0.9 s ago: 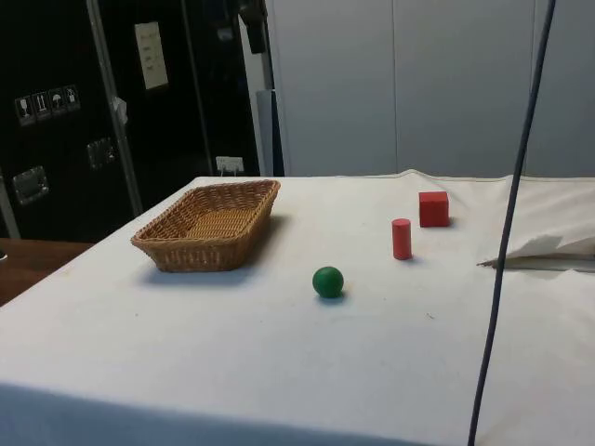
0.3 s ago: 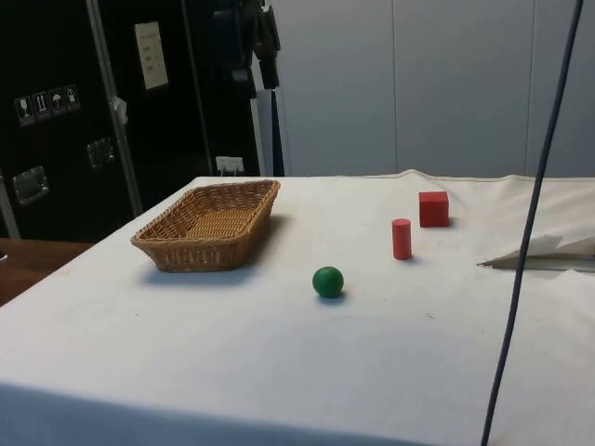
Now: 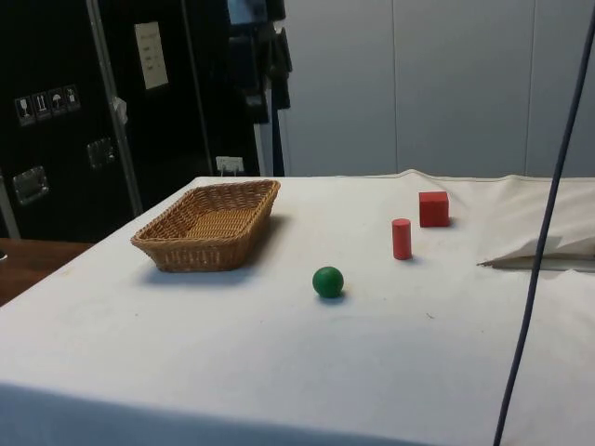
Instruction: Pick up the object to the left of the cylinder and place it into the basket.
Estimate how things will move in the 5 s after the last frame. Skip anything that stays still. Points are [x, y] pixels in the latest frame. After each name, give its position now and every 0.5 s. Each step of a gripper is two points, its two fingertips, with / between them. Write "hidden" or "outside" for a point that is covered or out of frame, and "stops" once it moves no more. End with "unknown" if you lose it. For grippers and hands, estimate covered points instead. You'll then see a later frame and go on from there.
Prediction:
green ball: [328, 282] [328, 282] [328, 282] [328, 282] [328, 282] [328, 280] [329, 275] [327, 267] [310, 243] [282, 218] [252, 199]
black robot gripper: [259, 123]/[282, 108] [274, 156]/[295, 138] [284, 197]/[302, 175] [302, 233]/[317, 205] [317, 265]/[330, 233] [324, 284]/[336, 252] [329, 288]/[336, 264] [328, 286]/[333, 268] [311, 262]/[318, 244] [281, 237]/[291, 220] [251, 218]/[262, 203]

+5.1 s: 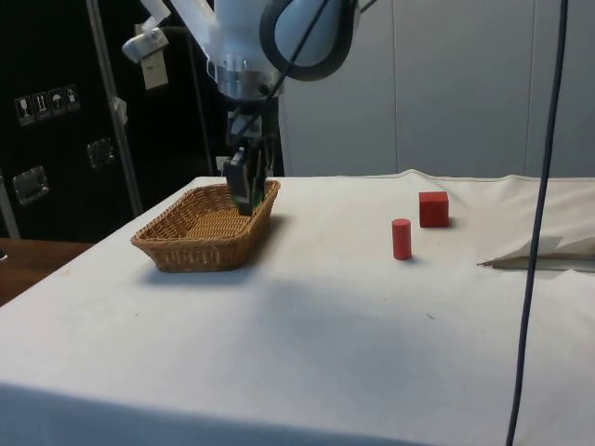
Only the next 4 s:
green ball: [246, 196] [224, 189] [214, 185] [215, 185] [218, 192] [225, 203] [215, 203] [206, 205] [205, 205]
black robot gripper: [245, 215]/[257, 200] [222, 207]/[233, 193] [210, 202]/[222, 189] [212, 201]/[223, 189] [214, 208]/[225, 196] [206, 209]/[230, 185] [208, 210]/[232, 186] [222, 190]/[244, 169] [231, 184]/[251, 164]

